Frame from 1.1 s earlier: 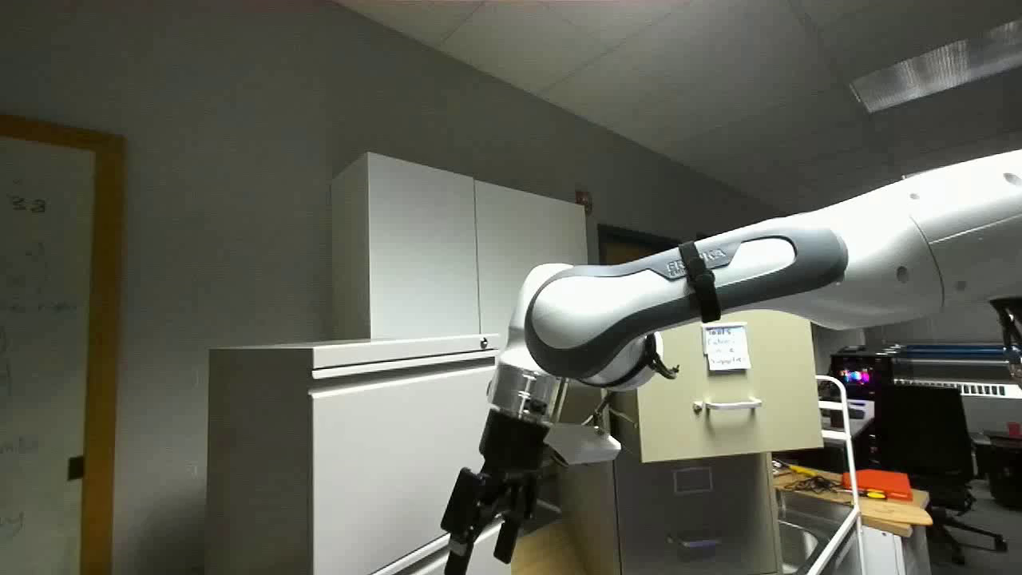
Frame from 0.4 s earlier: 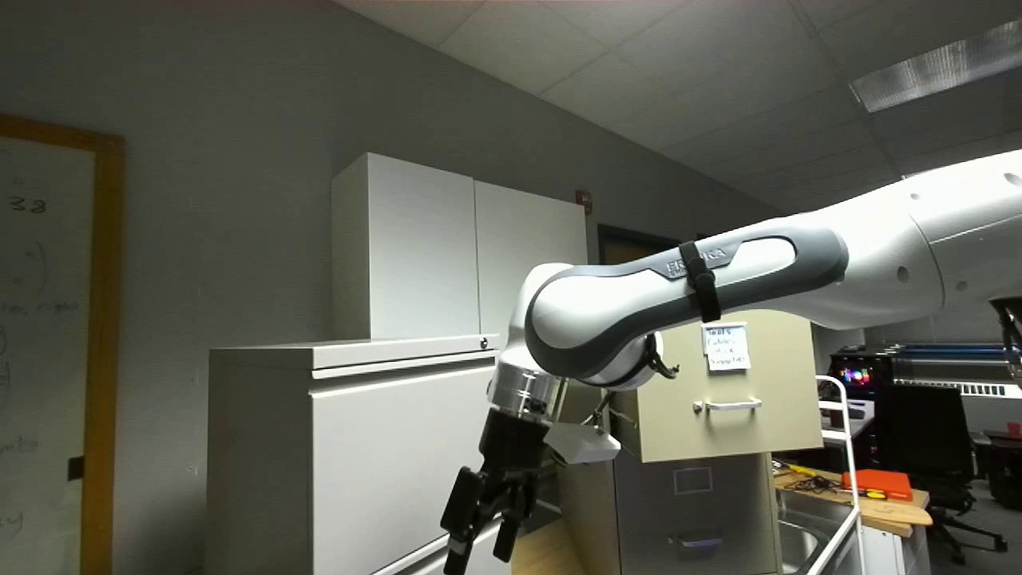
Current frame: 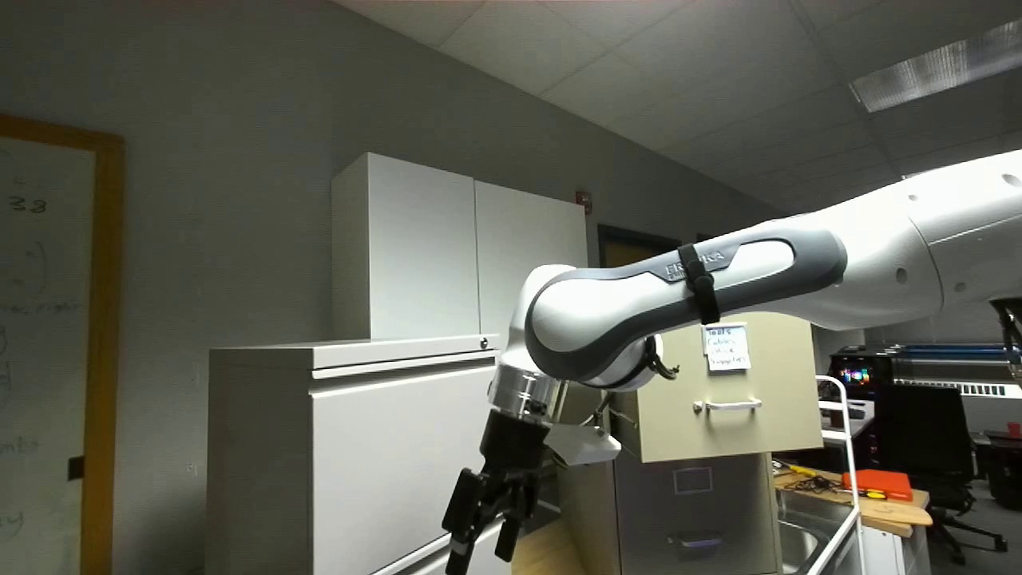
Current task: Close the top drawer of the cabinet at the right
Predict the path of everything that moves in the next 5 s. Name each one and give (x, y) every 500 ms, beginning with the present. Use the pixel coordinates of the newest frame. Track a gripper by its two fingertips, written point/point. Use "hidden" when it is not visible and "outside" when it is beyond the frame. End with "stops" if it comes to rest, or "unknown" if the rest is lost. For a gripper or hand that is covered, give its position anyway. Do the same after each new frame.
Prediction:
beige filing drawer with paper label: (715, 372) (715, 372) (715, 372) (715, 372) (715, 372) (715, 372) (715, 372) (714, 372) (705, 369) (698, 368) (694, 366)
gripper: (503, 554)/(460, 570) (517, 531)/(474, 549) (543, 498)/(513, 507) (584, 460)/(579, 460) (632, 420)/(631, 420) (659, 400)/(658, 400) (679, 388)/(679, 387) (673, 387)/(673, 387) (647, 395)/(647, 395) (629, 396)/(628, 396) (626, 394)/(626, 394)

